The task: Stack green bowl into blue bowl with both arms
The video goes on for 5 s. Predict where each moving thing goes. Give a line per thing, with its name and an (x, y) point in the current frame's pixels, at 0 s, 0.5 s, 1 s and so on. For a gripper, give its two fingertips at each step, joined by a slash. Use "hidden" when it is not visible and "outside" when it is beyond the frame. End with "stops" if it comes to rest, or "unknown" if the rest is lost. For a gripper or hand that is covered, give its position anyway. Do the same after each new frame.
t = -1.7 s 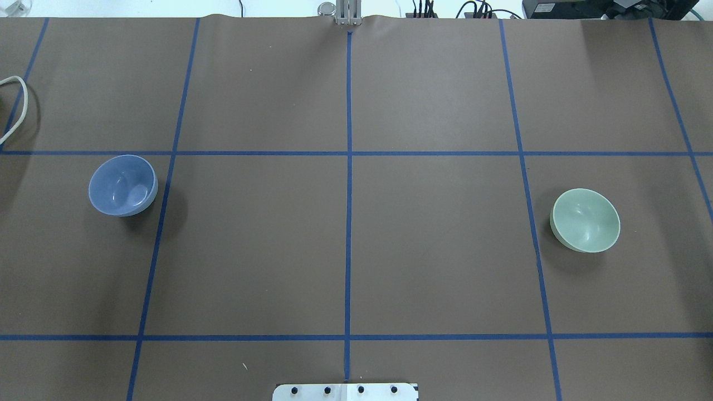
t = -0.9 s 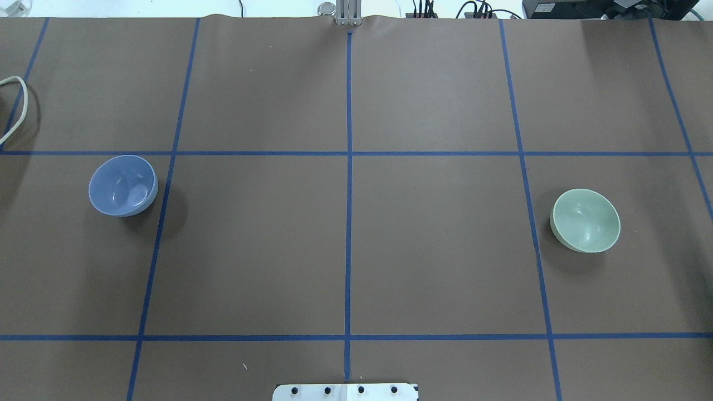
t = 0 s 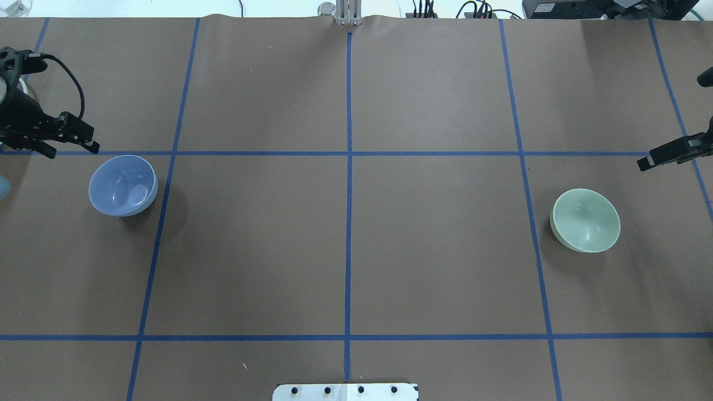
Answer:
blue bowl: (124, 186) (124, 186) (124, 186) (124, 186) (124, 186) (124, 186) (125, 186) (126, 186) (138, 177) (153, 165) (197, 170)
green bowl: (585, 221) (585, 221) (585, 221) (585, 221) (585, 221) (585, 221) (584, 221) (584, 222) (582, 220) (579, 218) (556, 203)
robot's left gripper: (53, 154)/(94, 150) (68, 163)/(108, 159) (70, 168)/(109, 165) (75, 175)/(111, 173) (78, 185)/(111, 184) (87, 188)/(107, 187) (88, 190)/(108, 189) (92, 190)/(106, 190) (102, 188)/(103, 188) (123, 174)/(124, 174) (175, 157)/(177, 156)
robot's right gripper: (642, 165)/(676, 158) (631, 179)/(663, 171) (614, 197)/(642, 190) (608, 213)/(634, 205) (608, 217)/(632, 209) (611, 218)/(628, 212) (608, 218)/(624, 212) (603, 217)/(615, 213) (607, 215)/(608, 214) (602, 213)/(603, 212) (588, 192)/(590, 192)

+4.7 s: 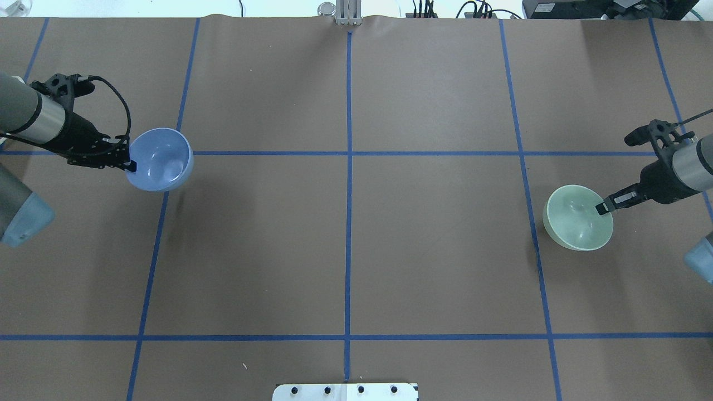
blue bowl: (159, 160) (223, 177) (287, 194) (335, 205) (346, 205) stops
green bowl: (578, 217) (541, 193) (504, 169) (471, 151) (449, 149) (425, 154) (404, 166) (378, 187) (361, 201) (356, 204) (356, 203)
robot's left gripper: (139, 164)/(140, 164) (206, 162)/(208, 161) (277, 198)/(279, 197) (304, 212)/(306, 211) (317, 212)/(319, 212) (317, 211)/(324, 210) (293, 192)/(320, 189) (257, 165)/(283, 162) (230, 153)/(255, 151) stops
robot's right gripper: (598, 206)/(599, 205) (576, 180)/(578, 180) (539, 155)/(540, 155) (494, 151)/(496, 151) (470, 149)/(472, 149) (457, 154)/(459, 154) (437, 162)/(439, 162) (411, 184)/(413, 183) (393, 199)/(395, 199) (388, 199)/(390, 198) (387, 197)/(389, 197)

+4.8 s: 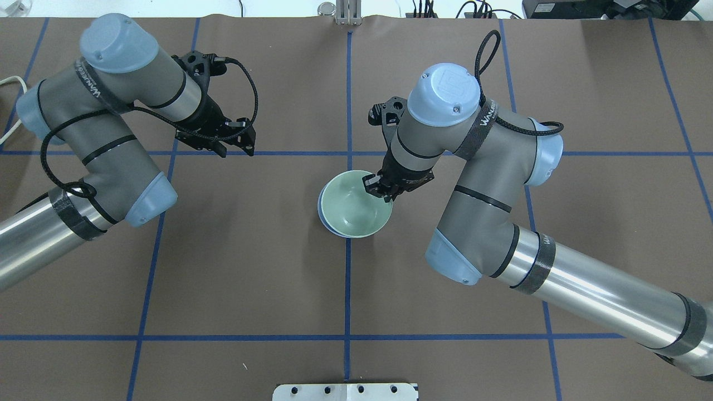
robot's left gripper: (225, 153)/(250, 152) (224, 155)/(250, 153) (224, 154)/(249, 153) (224, 154)/(250, 153) (224, 154)/(250, 153) (224, 154)/(249, 153) (223, 153)/(249, 151) (192, 129)/(220, 127) (107, 99)/(149, 98) outside/(27, 95) outside
robot's right gripper: (388, 198)/(389, 198) (383, 194)/(385, 194) (382, 194)/(384, 193) (380, 192)/(382, 192) (379, 191)/(380, 191) (374, 192)/(386, 190) (363, 191)/(402, 183) (385, 145)/(428, 142) (456, 110)/(499, 104) (550, 109)/(592, 100) (639, 111)/(683, 105)

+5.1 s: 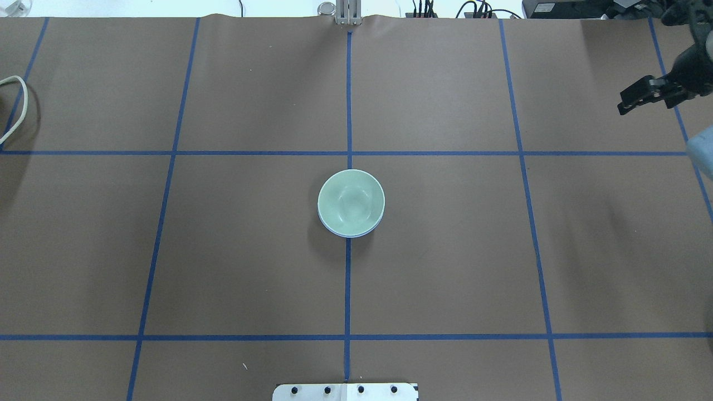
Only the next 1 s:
robot's right gripper: (653, 111)/(697, 106) outside outside

